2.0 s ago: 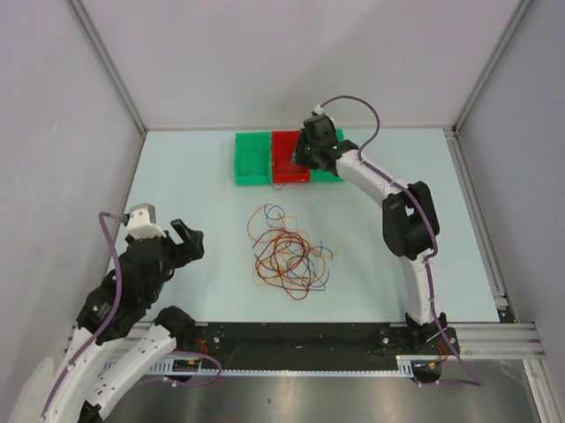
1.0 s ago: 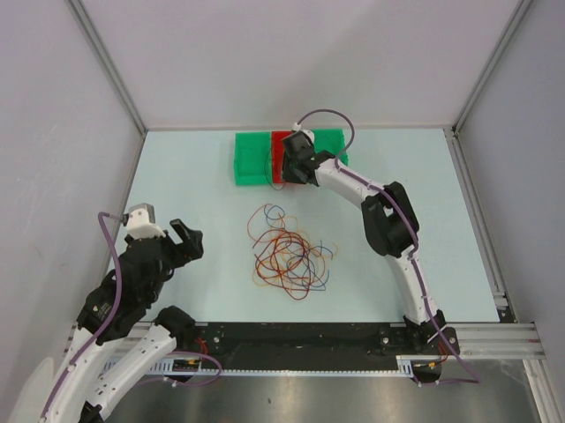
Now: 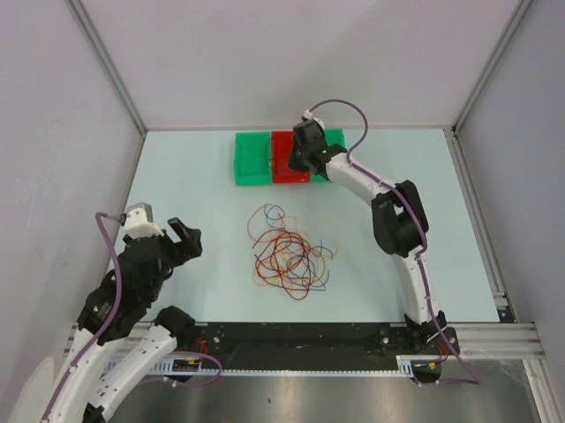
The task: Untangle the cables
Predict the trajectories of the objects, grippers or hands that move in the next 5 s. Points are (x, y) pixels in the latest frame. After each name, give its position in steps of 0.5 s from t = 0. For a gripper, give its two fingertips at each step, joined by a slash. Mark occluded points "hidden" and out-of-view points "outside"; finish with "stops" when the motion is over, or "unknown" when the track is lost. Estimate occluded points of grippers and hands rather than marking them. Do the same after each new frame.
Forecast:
thin dark brown cable: (283, 157) (290, 153) (289, 155) (289, 156) (289, 156) (290, 153) (290, 147) (290, 152) (292, 157) stops
robot's left gripper: (169, 240)/(197, 230) (169, 239)/(197, 230) (169, 239)/(197, 230) (168, 239)/(196, 230) (168, 239)/(196, 230) (168, 239)/(196, 230) (168, 239)/(196, 229) (168, 239)/(196, 229) (168, 239)/(196, 229) (168, 239)/(195, 229) (189, 236)/(215, 229)
robot's right gripper: (291, 164)/(291, 164) (310, 135)/(310, 135) (295, 153)/(295, 153) (293, 159)/(293, 159) (289, 163)/(296, 163) (290, 146)/(290, 146) (296, 134)/(296, 134) (287, 152)/(287, 152) (291, 163)/(297, 162) (282, 150)/(304, 147) (296, 171)/(326, 167)

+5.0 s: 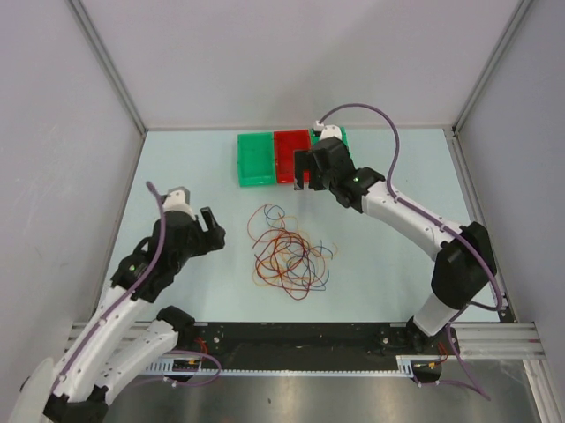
red cable: (283, 263) (283, 263) (283, 263) (283, 257) (263, 179) (267, 203) (270, 216) (270, 217) (270, 217) (270, 216) (272, 209)
robot's left gripper: (197, 237)/(223, 231) (241, 252)/(263, 252) (256, 258)/(269, 259) (264, 247)/(264, 247) (229, 121)/(229, 121) (243, 184)/(243, 184) stops
robot's right gripper: (297, 177)/(327, 174) (298, 211)/(326, 208) (301, 211)/(330, 208) (305, 209)/(334, 206) (305, 202)/(334, 201) (314, 193)/(342, 191) (302, 214)/(326, 205) (288, 216)/(309, 202) (282, 218)/(301, 204) (278, 222)/(294, 210) (284, 212)/(284, 212)

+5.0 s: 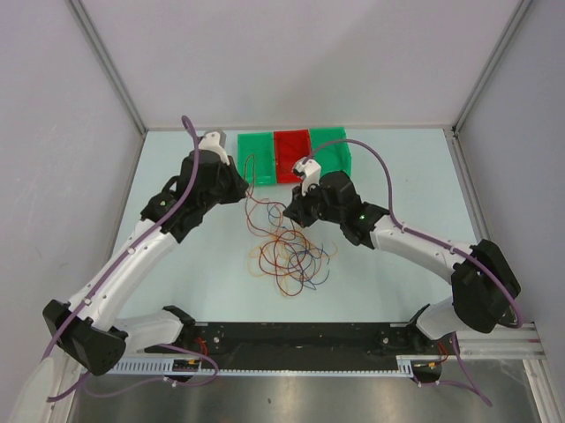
red cable: (271, 211) (280, 187) (269, 140) (261, 100) (253, 86) (245, 80) (239, 79) (254, 109) (256, 139) (257, 147) (257, 155)
robot's left gripper: (246, 184)/(246, 184) (200, 207)/(230, 202) (184, 235)/(214, 231) (178, 234)/(209, 229) (175, 233)/(205, 227) (172, 233)/(202, 226) stops
robot's right gripper: (284, 212)/(284, 212) (280, 167)/(280, 167) (275, 113)/(275, 113) (269, 76)/(269, 76) (258, 69)/(258, 69) (253, 61)/(253, 61) (249, 53)/(249, 53) (261, 84)/(261, 84) (260, 123)/(260, 123) (258, 125)/(258, 125) (250, 142)/(250, 142)

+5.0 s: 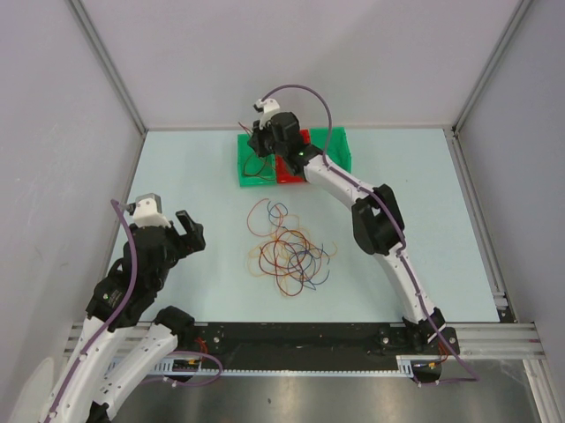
robot's right gripper: (250, 142)/(250, 142) (242, 133)/(242, 133) (247, 141)/(247, 141) (250, 153)/(250, 153) (251, 159)/(268, 155) (277, 176)/(298, 171) (289, 168)/(301, 166) (285, 161)/(294, 160) (289, 160)/(289, 160) (278, 151)/(278, 151) (265, 144)/(265, 144)

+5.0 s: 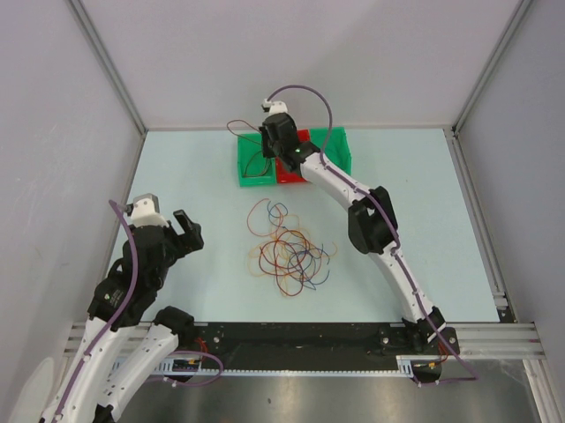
yellow cable: (280, 260) (280, 260) (280, 260) (280, 260) (280, 260) (280, 260) (280, 260) (278, 259) (249, 215) (227, 189) (224, 198)
red cable: (281, 249) (281, 249) (281, 249) (281, 249) (281, 249) (281, 249) (281, 249) (281, 249) (275, 240) (270, 237) (268, 246)
robot's left gripper: (168, 234)/(197, 225) (167, 234)/(197, 225) (166, 234)/(196, 225) (166, 234)/(196, 224) (168, 234)/(197, 224) (207, 241)/(233, 239) (228, 262)/(249, 260) (248, 264)/(248, 264) (224, 191)/(224, 191) (187, 160)/(187, 160) (195, 168)/(195, 168)
robot's right gripper: (265, 145)/(265, 145) (262, 149)/(262, 149) (257, 151)/(257, 151) (256, 159)/(269, 150) (240, 140)/(262, 127) (292, 157)/(319, 152) (313, 188)/(339, 186) (313, 192)/(338, 190) (309, 186)/(333, 183) (267, 197)/(285, 181) (240, 209)/(251, 190)

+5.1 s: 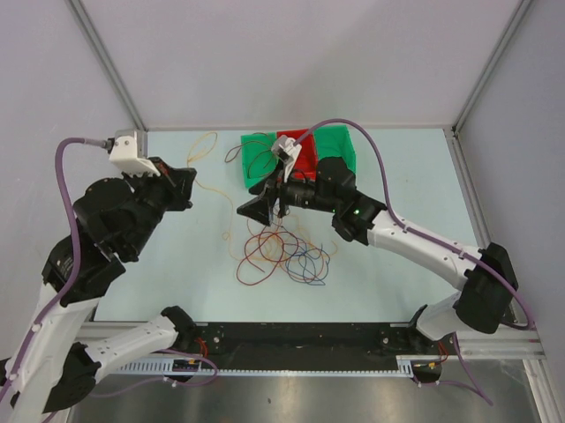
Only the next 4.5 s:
yellow cable: (223, 199) (224, 187) (226, 159) (252, 81) (242, 86) (246, 103) (258, 110) (266, 108) stops
robot's left gripper: (195, 169)/(195, 169) (195, 172)/(195, 172) (169, 201)/(205, 196) (180, 234)/(214, 231) (201, 218)/(231, 214) (232, 191)/(246, 187) (253, 169)/(253, 169) (228, 141)/(249, 139) (244, 180)/(268, 181) (261, 163)/(261, 163)
robot's right gripper: (237, 210)/(248, 191) (224, 206)/(224, 204) (211, 134)/(211, 134) (245, 54)/(245, 54) (236, 63)/(236, 63) (243, 87)/(243, 87) (256, 92)/(256, 92) (266, 95)/(266, 95) (260, 95)/(260, 95) (261, 99)/(261, 99)

